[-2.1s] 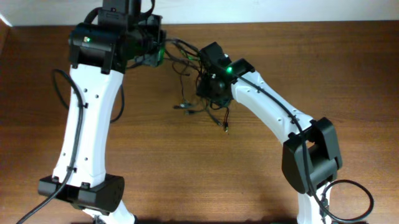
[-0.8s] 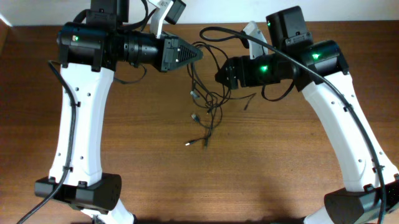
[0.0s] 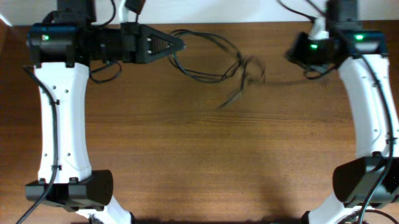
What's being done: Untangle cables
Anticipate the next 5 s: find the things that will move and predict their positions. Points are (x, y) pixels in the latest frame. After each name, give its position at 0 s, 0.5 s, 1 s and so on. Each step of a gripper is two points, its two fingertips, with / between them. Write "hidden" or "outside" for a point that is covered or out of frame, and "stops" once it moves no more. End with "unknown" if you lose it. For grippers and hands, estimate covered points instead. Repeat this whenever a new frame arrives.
long black cable: (213, 62) (213, 89) (209, 115) (206, 127) (206, 128) (206, 129) (204, 123) (228, 62) (234, 44) (161, 53) (132, 61)
black USB cable: (215, 62) (213, 88) (211, 115) (211, 126) (212, 127) (213, 128) (215, 122) (232, 96) (219, 96) (203, 136) (175, 140)
thin black cable: (240, 75) (231, 101) (226, 118) (226, 122) (227, 123) (228, 123) (231, 116) (246, 103) (234, 109) (217, 136) (189, 142)
robot's left gripper: (183, 44)/(183, 44) (188, 48)/(188, 48) (188, 95)/(217, 106) (174, 87)/(193, 93) (181, 108)/(194, 113) (186, 120)/(196, 126) (194, 109)/(194, 109) (216, 34)/(216, 34) outside outside outside
robot's right gripper: (285, 55)/(291, 58) (268, 59)/(285, 65) (291, 67)/(310, 77) (293, 72)/(313, 82) (292, 75)/(314, 85) (292, 75)/(313, 85) (289, 77)/(311, 86) (266, 71)/(283, 79) (255, 54)/(271, 59) (257, 57)/(274, 63) (202, 105)/(222, 96)

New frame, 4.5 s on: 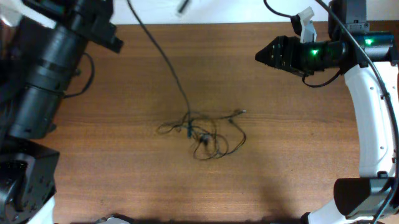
long black cable: (161, 53) (132, 61) (125, 68) (119, 72) (128, 72) (120, 78) (22, 105) (45, 129) (44, 131) (44, 133) (47, 134)
black USB cable: (203, 136) (175, 140) (171, 148) (170, 156) (206, 109) (240, 105) stops
thin black cable: (217, 136) (189, 142) (186, 152) (186, 161) (211, 118) (245, 118) stops
robot's left gripper: outside outside outside outside outside (77, 11)/(77, 11) outside (20, 149)/(20, 149) (35, 156)/(23, 131) (29, 105)/(53, 85) (172, 79)/(194, 79)
robot's right gripper: (257, 57)/(274, 63) (202, 105)/(222, 96) (156, 142)/(172, 124) (163, 169)/(175, 153) (201, 98)/(201, 98) (223, 102)/(244, 100) (220, 104)/(247, 101) (220, 106)/(248, 103) (220, 107)/(248, 104) (221, 107)/(249, 105) (295, 66)/(326, 77)

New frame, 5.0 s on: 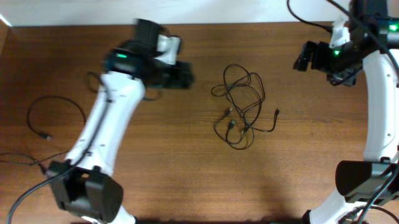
black USB cable: (240, 105) (240, 105) (240, 105) (240, 105) (238, 99) (223, 82) (201, 60) (193, 39) (146, 54) (114, 77) (177, 81)
thin black cable: (245, 118) (245, 118) (245, 118) (245, 118) (246, 113) (234, 106) (215, 101) (209, 100) (199, 100) (144, 113) (162, 117)
robot's left gripper: (172, 79)/(194, 79) (232, 125)/(252, 125) (245, 133)/(261, 135) (250, 136)/(266, 140) (261, 134)/(261, 134) (224, 48)/(224, 48) (211, 17)/(211, 17) outside outside outside outside
robot's right gripper: (295, 66)/(326, 77) (296, 66)/(327, 78) (296, 67)/(327, 78) (296, 67)/(327, 77) (296, 68)/(327, 78) (295, 69)/(326, 79) (231, 61)/(253, 66) (178, 62)/(198, 75) (225, 80)/(246, 89) (212, 77)/(231, 82) (205, 67)/(222, 74)

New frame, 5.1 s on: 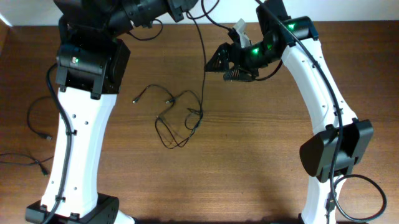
black USB cable: (195, 81) (175, 81) (171, 81) (188, 67) (205, 53) (225, 54) (147, 68) (105, 84) (232, 90) (229, 91) (226, 92)
thin black cable: (170, 117) (170, 117) (168, 117) (205, 112) (241, 108) (251, 104) (187, 96) (125, 113) (171, 115) stops
robot's left gripper: outside outside outside outside outside outside outside outside (288, 26)/(288, 26) (229, 60)/(257, 82) (175, 66)/(192, 68)
robot's right gripper: (206, 69)/(224, 77) (190, 90)/(210, 92) (163, 120)/(183, 119) (166, 125)/(166, 125) (271, 83)/(271, 84) (281, 99)/(282, 99) (344, 121)/(344, 121) (312, 101)/(317, 107) (309, 98)/(318, 108) (307, 97)/(319, 109) (308, 98)/(320, 111)

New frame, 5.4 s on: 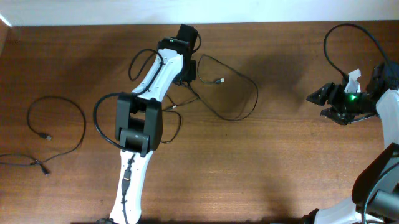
black USB cable: (223, 92) (226, 88) (229, 84) (235, 81) (231, 79) (233, 79) (237, 80) (238, 81) (243, 75) (231, 62) (203, 67)
thin black cable: (170, 113) (190, 106) (211, 100) (218, 100) (220, 105) (225, 108) (229, 107) (230, 107) (234, 106) (232, 110) (221, 116)
robot's left gripper: (178, 77)/(186, 77) (198, 59)/(198, 59) (213, 52)/(213, 52) (229, 54)/(229, 54) (211, 62)/(211, 62) (222, 63)/(222, 63) (228, 64)/(228, 64) (231, 67)/(231, 67) (224, 67)/(224, 67) (212, 61)/(212, 61) outside
robot's right gripper: (308, 99)/(321, 111) (294, 97)/(305, 106) (234, 72)/(248, 72) (223, 59)/(230, 58) (265, 50)/(265, 50) (247, 55)/(256, 58) (239, 70)/(246, 67) (230, 69)/(237, 66) (266, 64)/(266, 64) (283, 49)/(292, 56) (256, 62)/(273, 67)

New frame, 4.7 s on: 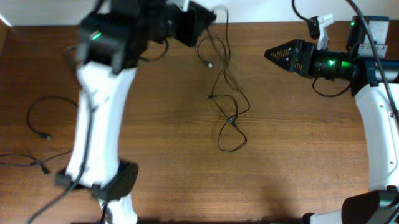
black USB cable: (221, 56) (190, 75) (154, 76) (125, 74) (97, 70) (84, 75) (75, 82) (52, 76) (36, 75) (43, 87) (53, 87)
thin black cable: (229, 112) (215, 118) stops
robot's left gripper: (215, 15)/(215, 15) outside outside outside outside (34, 57)/(35, 56) (78, 66)/(106, 57) (104, 84)/(107, 83) outside (49, 75)/(53, 71) (65, 50)/(95, 37)
robot's right gripper: (266, 55)/(279, 61) (254, 68)/(273, 73) (244, 74)/(264, 78) (245, 74)/(266, 78) (246, 75)/(268, 80) (246, 76)/(268, 80) (246, 77)/(268, 81) (246, 77)/(269, 81) (247, 77)/(270, 82) (247, 78)/(270, 83) (250, 81)/(273, 85)

